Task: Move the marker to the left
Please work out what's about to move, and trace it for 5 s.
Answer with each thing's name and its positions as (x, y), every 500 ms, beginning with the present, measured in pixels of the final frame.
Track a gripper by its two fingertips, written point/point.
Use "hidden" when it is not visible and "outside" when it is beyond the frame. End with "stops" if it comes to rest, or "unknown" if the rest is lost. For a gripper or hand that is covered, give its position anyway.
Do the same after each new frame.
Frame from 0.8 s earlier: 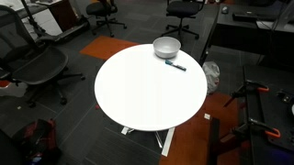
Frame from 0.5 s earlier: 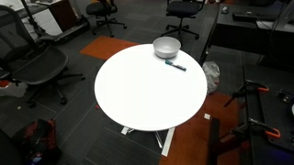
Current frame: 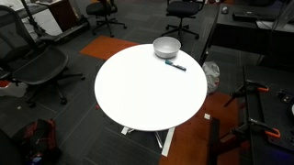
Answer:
gripper: outside (215, 4)/(217, 10) (209, 21)/(206, 30) (202, 37)/(197, 46) (198, 46)/(191, 56) (191, 50)/(183, 59) (183, 52)/(176, 61) (178, 54)/(171, 62) (178, 55)/(171, 64) (179, 57)/(172, 65) (180, 59)/(173, 68)

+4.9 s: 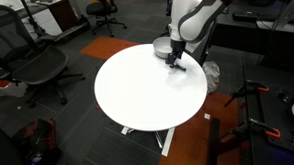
teal and black marker: (175, 66) (174, 65) (173, 65) (170, 63) (162, 61) (154, 60) (151, 60) (150, 61) stops
gripper: (179, 58)/(172, 67) (178, 63)/(174, 68) (176, 65)/(174, 67) (171, 62)/(170, 64) (162, 60)/(160, 62) (155, 59)/(152, 61) (150, 61)/(148, 62) (149, 58)/(144, 61) (156, 49)/(145, 57) (169, 39)/(157, 48) (188, 34)/(178, 44)

